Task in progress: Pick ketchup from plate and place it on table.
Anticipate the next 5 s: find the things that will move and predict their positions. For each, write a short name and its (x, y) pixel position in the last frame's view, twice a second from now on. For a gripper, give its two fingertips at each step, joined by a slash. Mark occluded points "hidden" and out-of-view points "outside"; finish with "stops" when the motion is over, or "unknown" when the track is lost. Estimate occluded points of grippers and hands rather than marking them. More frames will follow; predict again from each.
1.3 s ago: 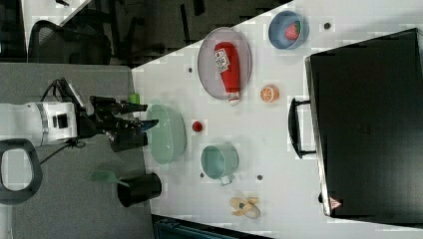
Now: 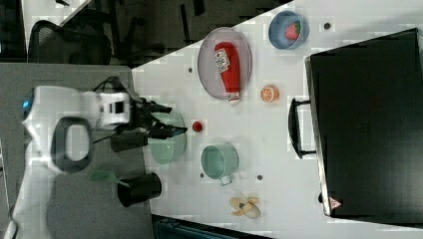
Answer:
red ketchup bottle: (228, 70) (228, 70) (228, 70) (228, 70) (228, 69) (228, 67) (218, 66) (196, 71) (196, 89) (208, 114) (231, 129)
black robot gripper: (172, 110)/(187, 129) (188, 104)/(207, 115) (204, 89)/(220, 96) (220, 74)/(233, 77) (227, 70)/(240, 71) (230, 67)/(243, 67) (220, 66)/(233, 66) (199, 71)/(212, 73) (200, 89)/(212, 92) (212, 113)/(225, 116) (230, 129)/(243, 132)

